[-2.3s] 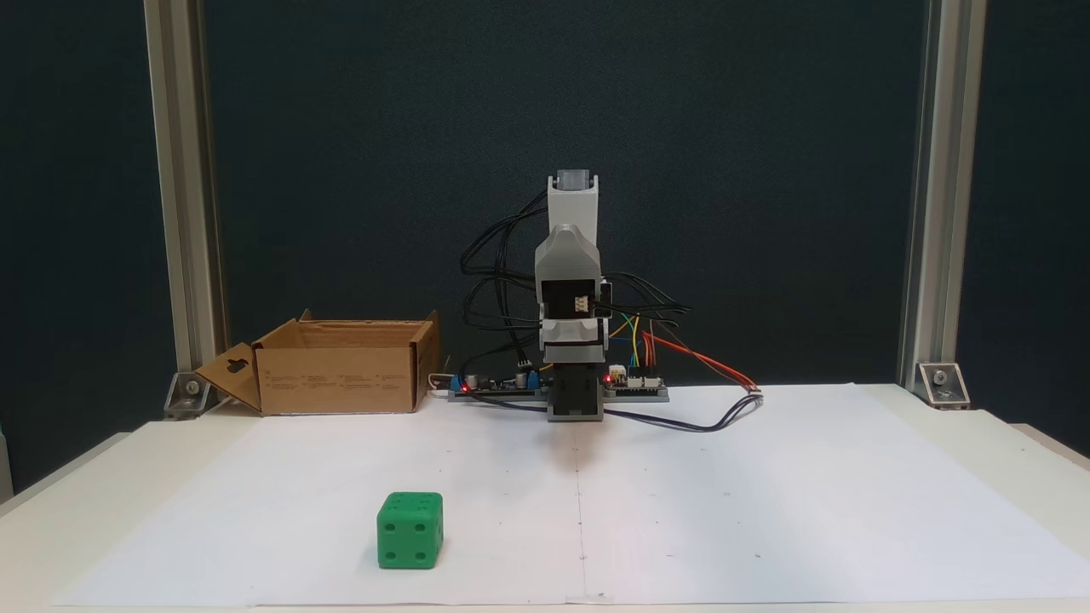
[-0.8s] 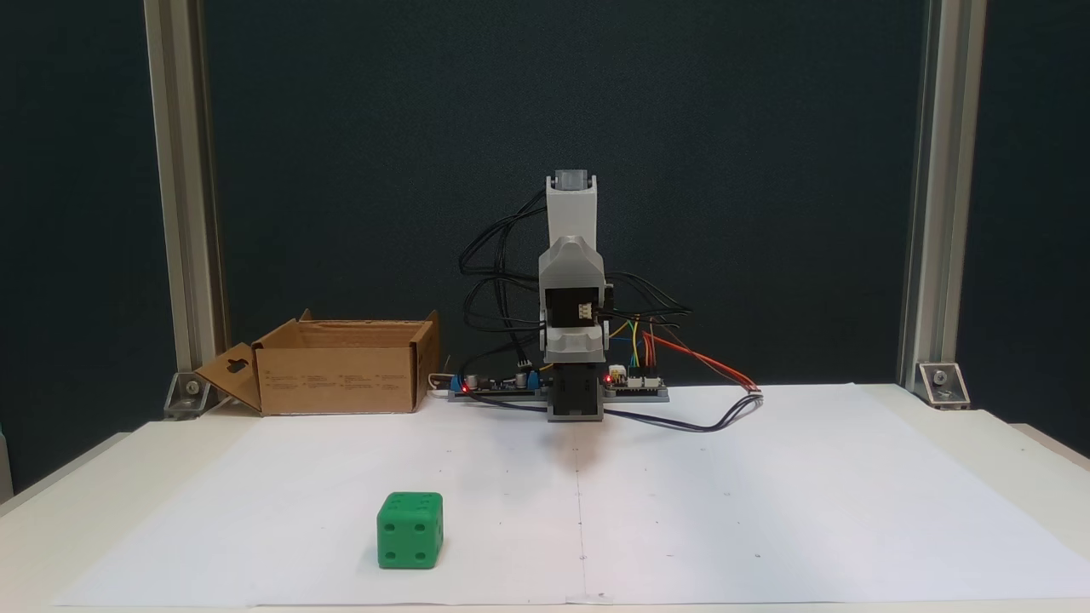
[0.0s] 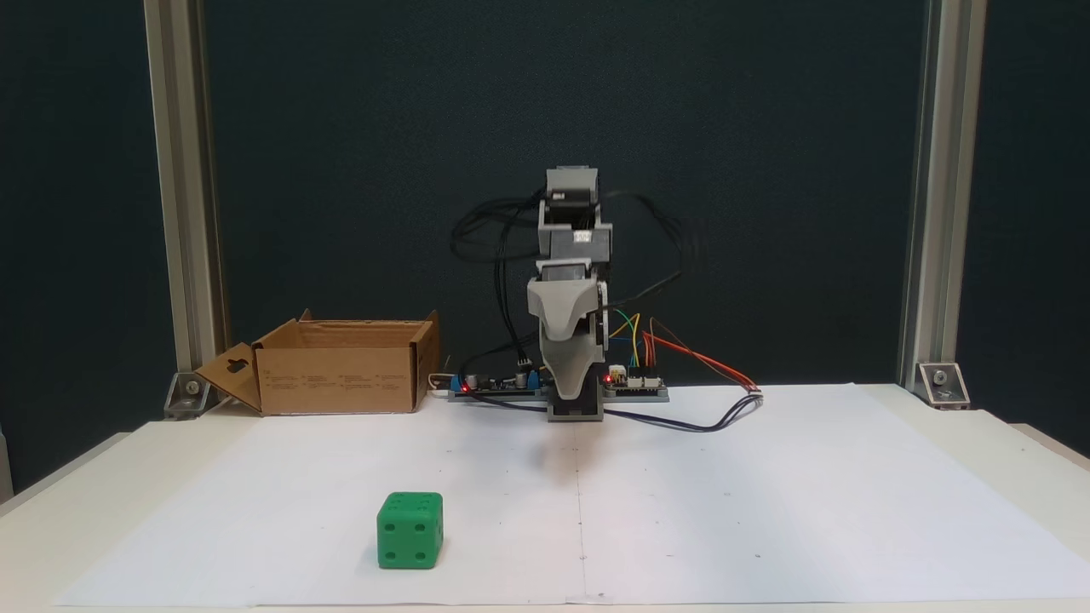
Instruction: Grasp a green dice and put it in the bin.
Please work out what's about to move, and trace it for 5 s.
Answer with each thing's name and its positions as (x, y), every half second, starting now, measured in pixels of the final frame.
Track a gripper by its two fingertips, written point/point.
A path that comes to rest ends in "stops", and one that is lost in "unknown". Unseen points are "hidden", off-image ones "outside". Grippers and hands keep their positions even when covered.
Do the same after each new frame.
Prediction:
gripper: (569, 349)/(577, 386) (507, 333)/(536, 340) (410, 353)/(462, 353) (430, 379)/(456, 370) (408, 422)/(437, 408) (401, 477)/(430, 452) (405, 497)/(429, 467) (396, 523)/(422, 487) (387, 526)/(416, 492) (382, 551)/(413, 513) (378, 575)/(411, 533)

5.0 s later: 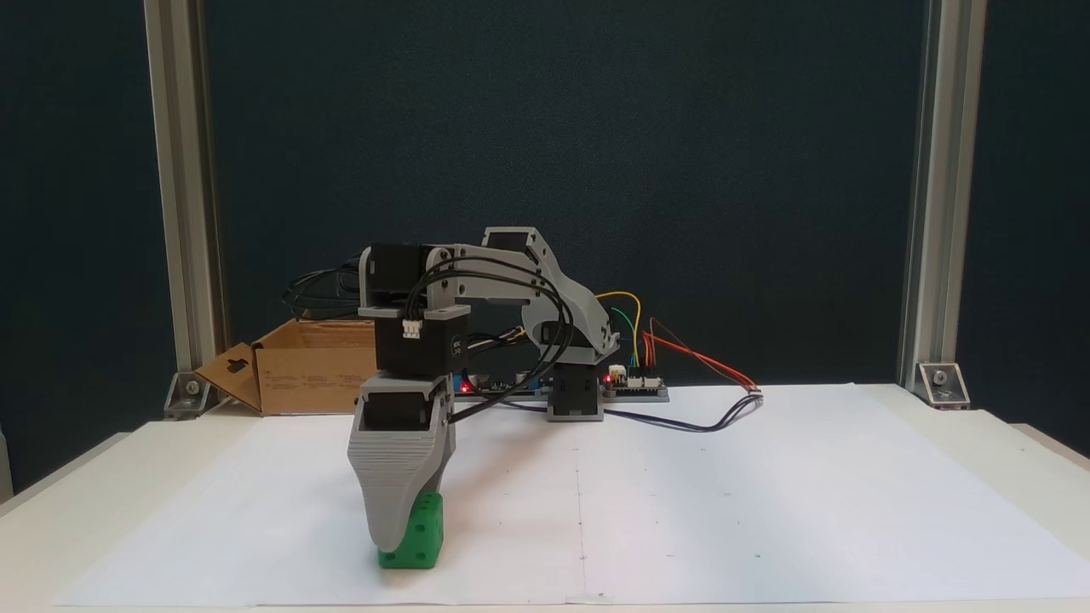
green dice: (410, 530) (410, 530) (410, 530) (410, 530) (409, 528) (424, 485) (439, 368) (400, 275) (349, 262) (343, 301) (339, 332)
gripper: (378, 575)/(411, 533) (379, 588)/(412, 544) (374, 596)/(409, 550) (373, 602)/(406, 557) (389, 588)/(406, 564) (391, 566)/(408, 544) (436, 414)/(448, 409) (358, 283)/(382, 294) (308, 251)/(337, 262) (322, 315)/(349, 319) (291, 339)/(339, 344)

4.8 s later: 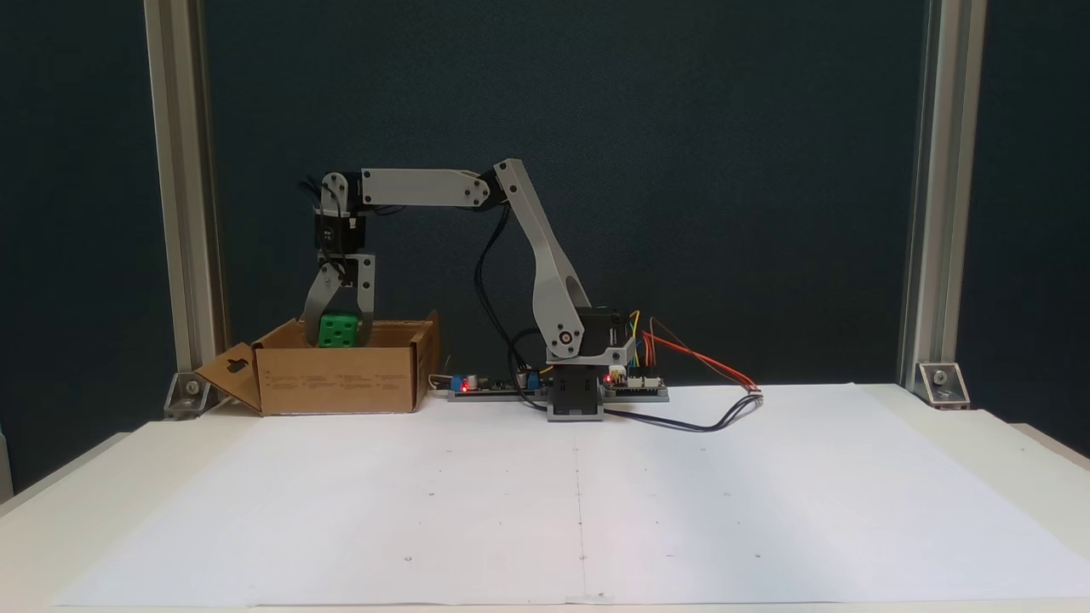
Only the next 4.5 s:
gripper: (313, 339)/(340, 342) (262, 315)/(319, 329) (234, 129)/(289, 189) (490, 122)/(507, 199) (572, 256)/(573, 313) (574, 267)/(574, 337) (575, 258)/(574, 334) (576, 232)/(575, 304) stops

